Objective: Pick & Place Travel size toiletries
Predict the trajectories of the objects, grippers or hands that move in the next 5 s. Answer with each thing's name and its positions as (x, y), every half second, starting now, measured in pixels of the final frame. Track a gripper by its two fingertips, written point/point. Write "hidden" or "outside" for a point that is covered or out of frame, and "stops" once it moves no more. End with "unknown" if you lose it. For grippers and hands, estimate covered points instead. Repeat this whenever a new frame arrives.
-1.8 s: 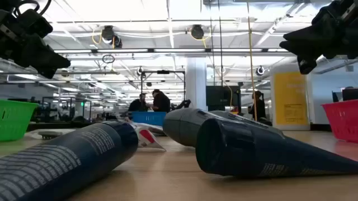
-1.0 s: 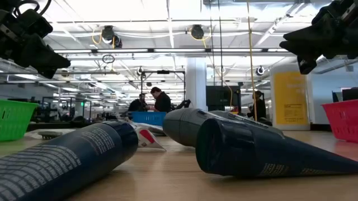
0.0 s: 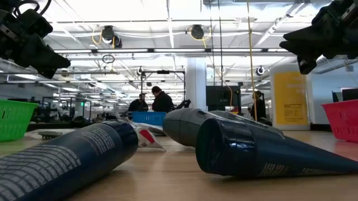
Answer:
plastic-wrapped hairbrush: hidden hidden hidden hidden hidden hidden hidden hidden hidden (244, 105) (282, 62)
robot's left gripper: (70, 64)/(69, 64) (70, 64)/(69, 64) (73, 59)/(72, 58) (79, 19)/(78, 18) (77, 3)/(76, 2) (76, 0)/outside (77, 4)/(77, 3) (78, 6)/(77, 5) (78, 9)/(78, 8) (78, 10)/(78, 9) (81, 19)/(81, 18)
robot's right gripper: (285, 52)/(281, 58) (284, 26)/(281, 34) (285, 5)/(283, 12) outside (244, 6)/(245, 15) (257, 75)/(253, 80) (266, 113)/(259, 112) (272, 135)/(265, 133) (272, 142)/(270, 142) (264, 117)/(264, 117) (301, 52)/(301, 52)

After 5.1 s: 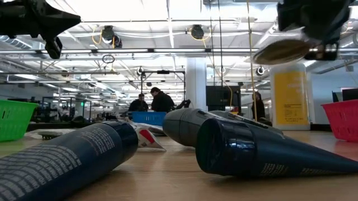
plastic-wrapped hairbrush: (292, 51) (329, 78) (351, 94) hidden hidden hidden hidden hidden hidden hidden hidden
robot's left gripper: (81, 19)/(81, 18) (81, 20)/(81, 17) (85, 28)/(80, 13) (85, 29)/(81, 14) (96, 32)/(94, 19) (104, 38)/(107, 26) (111, 55)/(119, 45) (107, 103)/(118, 99) (106, 125)/(117, 123) (104, 137)/(115, 135) (111, 133)/(115, 132)
robot's right gripper: (314, 40)/(314, 40) outside outside outside (296, 17)/(300, 30) outside/(254, 8) (249, 2)/(250, 12) (253, 8)/(253, 17) (254, 10)/(254, 19) (252, 12)/(252, 21) (252, 12)/(252, 21)

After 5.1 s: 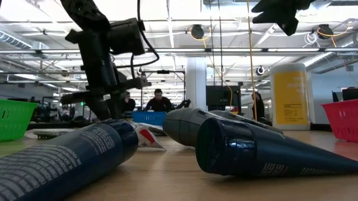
robot's left gripper: (112, 128)/(116, 127) (95, 79)/(100, 77) outside outside outside outside (24, 66)/(42, 55) (31, 65)/(44, 53) (31, 65)/(44, 53) (35, 65)/(48, 53) (35, 65)/(48, 53)
robot's right gripper: (252, 12)/(252, 21) (251, 14)/(251, 22) (248, 19)/(249, 27) (247, 20)/(248, 27) (246, 23)/(247, 30) (232, 20)/(233, 28) outside/(216, 20) outside/(213, 22) (242, 50)/(238, 66) (246, 80)/(242, 90) (254, 115)/(249, 122)

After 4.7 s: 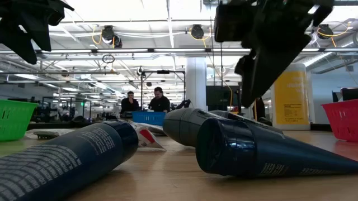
gray travel bottle: (242, 126) (242, 126) (242, 126) (239, 126) (236, 125) (233, 125) (225, 114) (214, 91) (210, 61) (212, 70) (216, 88)
robot's left gripper: (35, 65)/(48, 53) (35, 65)/(48, 53) (35, 65)/(47, 53) (35, 65)/(47, 53) (35, 65)/(47, 53) (35, 65)/(47, 53) (36, 65)/(47, 53) (44, 67)/(56, 56) (63, 73)/(77, 66) (87, 72)/(101, 67) (108, 65)/(119, 59)
robot's right gripper: (251, 97)/(243, 109) (244, 117)/(243, 122) (257, 142)/(257, 144) (249, 144)/(252, 141) (247, 143)/(249, 142) (246, 142)/(248, 142) (244, 138)/(246, 139) (219, 95)/(223, 99) (211, 71)/(215, 74) (211, 77)/(215, 79) (215, 96)/(219, 97)

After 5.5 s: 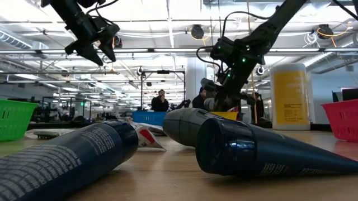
robot's left gripper: (105, 66)/(116, 62) (108, 77)/(119, 73) (113, 80)/(122, 73) (101, 88)/(108, 79) (70, 106)/(73, 103) (109, 104)/(122, 95) (118, 125)/(136, 117) (119, 131)/(138, 125) (127, 128)/(132, 127) (129, 125)/(129, 124) (76, 83)/(76, 82)
robot's right gripper: (216, 114)/(220, 115) (215, 113)/(223, 116) (211, 90)/(217, 94) (203, 59)/(207, 63) (197, 45)/(200, 49) (199, 32)/(201, 36) (201, 28)/(202, 31) stops

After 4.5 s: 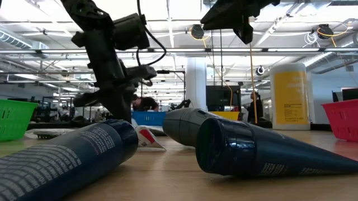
robot's left gripper: (129, 125)/(129, 124) (76, 83)/(76, 82) outside outside outside (46, 55)/(55, 45) (71, 56)/(80, 49) (72, 62)/(82, 57) (73, 64)/(83, 59) (72, 65)/(82, 61) (72, 66)/(81, 61)
robot's right gripper: (201, 24)/(202, 28) (201, 25)/(202, 29) (201, 25)/(202, 29) (201, 26)/(202, 30) (206, 42)/(208, 50) (194, 50)/(198, 58) (207, 82)/(209, 86) (214, 119)/(216, 119) (217, 126)/(221, 126) (222, 145)/(227, 144) (225, 144)/(226, 144)

